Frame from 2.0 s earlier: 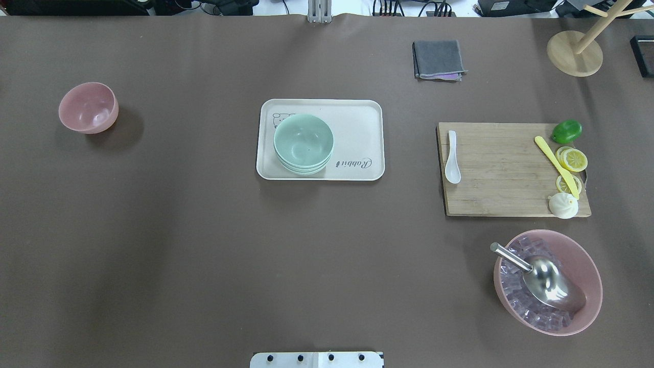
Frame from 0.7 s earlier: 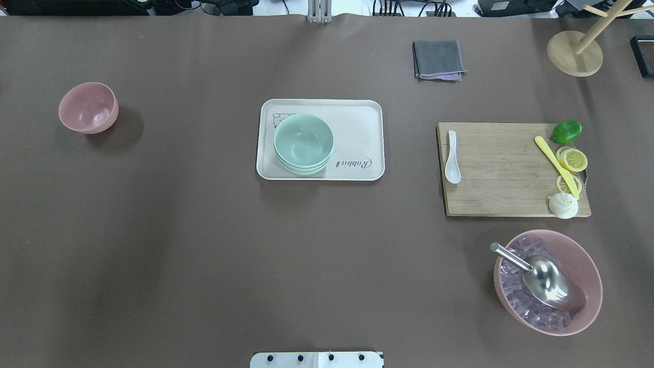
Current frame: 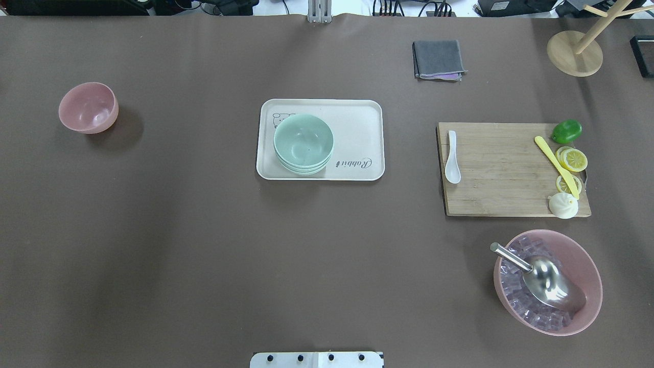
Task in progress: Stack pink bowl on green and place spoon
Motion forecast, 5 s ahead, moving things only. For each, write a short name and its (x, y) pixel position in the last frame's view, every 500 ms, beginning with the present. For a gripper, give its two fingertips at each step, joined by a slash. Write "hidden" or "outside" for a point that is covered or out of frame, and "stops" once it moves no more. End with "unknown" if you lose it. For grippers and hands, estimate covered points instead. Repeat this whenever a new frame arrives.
robot's left gripper: outside outside outside outside outside outside outside outside/(18, 92) (29, 90)/(65, 94) (47, 105)/(79, 109) (55, 115)/(75, 118)

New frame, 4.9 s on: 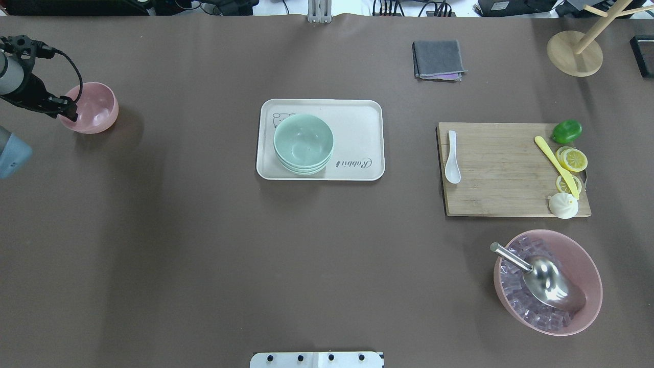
small pink bowl: (88, 107) (88, 107) (88, 108) (91, 113) (91, 116) (90, 116) (90, 116) (90, 116) (87, 120) (75, 104) (98, 67)
robot's left gripper: (55, 114)/(77, 117) (49, 113)/(68, 116) (50, 112)/(67, 115) (55, 111)/(68, 113) (59, 105)/(60, 105) (39, 91)/(40, 91) (42, 102)/(61, 103) (47, 117)/(71, 118) (58, 122)/(66, 123) (49, 109)/(50, 109) (58, 76)/(60, 76)
robot's right gripper: outside outside outside outside outside outside outside outside outside outside (623, 111)/outside

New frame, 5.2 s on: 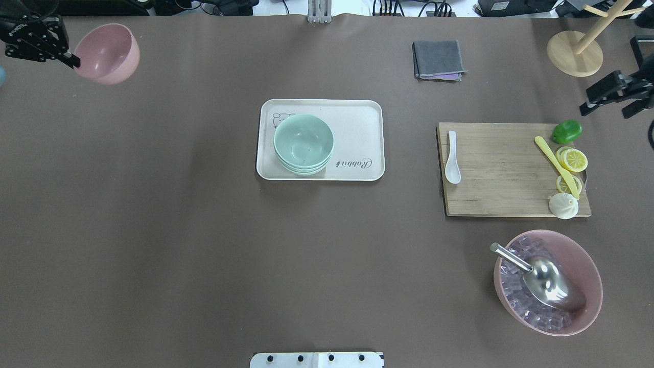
small pink bowl: (106, 54) (152, 57) (198, 59) (236, 64) (249, 74) (257, 81) (258, 82) (275, 95) (296, 116) (299, 127) (303, 138)
white soup spoon: (453, 159) (453, 159) (453, 159) (453, 159) (453, 159) (454, 160) (458, 155) (462, 139) (462, 134) stops
robot's left gripper: (73, 66)/(74, 66) (124, 64)/(125, 63) (165, 69)/(166, 68) (210, 81)/(212, 80) (224, 91)/(225, 90) (229, 96)/(230, 95) (229, 97)/(230, 96) (237, 106)/(239, 105) (269, 131)/(271, 130) (274, 139)/(275, 138) (266, 140)/(285, 131)
robot's right gripper: (585, 112)/(626, 114) (495, 114)/(534, 118) (450, 124)/(484, 130) (437, 141)/(469, 147) (439, 147)/(470, 153) (445, 150)/(466, 153) (454, 142)/(460, 143) (459, 122)/(465, 124) (458, 118)/(465, 120) stops

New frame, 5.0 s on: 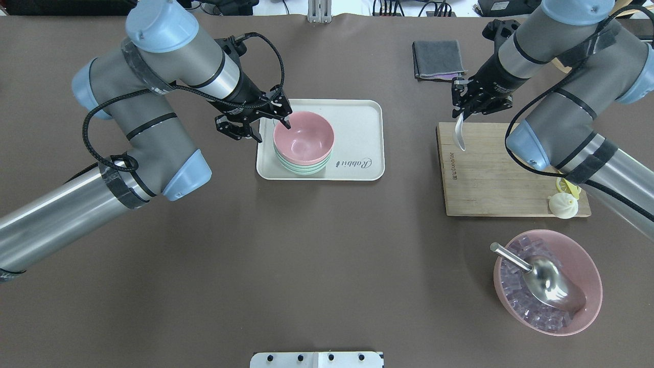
white soup spoon: (459, 132) (409, 123) (360, 113) (311, 104) (301, 117) (306, 130) stops
robot's left gripper: (264, 139)/(286, 128) (218, 108)/(253, 89) (154, 103)/(189, 86) (147, 105)/(182, 89) (146, 105)/(182, 89) (146, 106)/(181, 90) (146, 106)/(181, 90) (79, 75)/(114, 60) outside outside outside
robot's right gripper: (454, 115)/(461, 117) (418, 92)/(424, 94) (348, 77)/(354, 80) (313, 89)/(319, 92) (304, 102)/(310, 106) (305, 105)/(319, 112) (300, 93)/(336, 111) (360, 92)/(400, 103) (503, 100)/(551, 95) outside outside

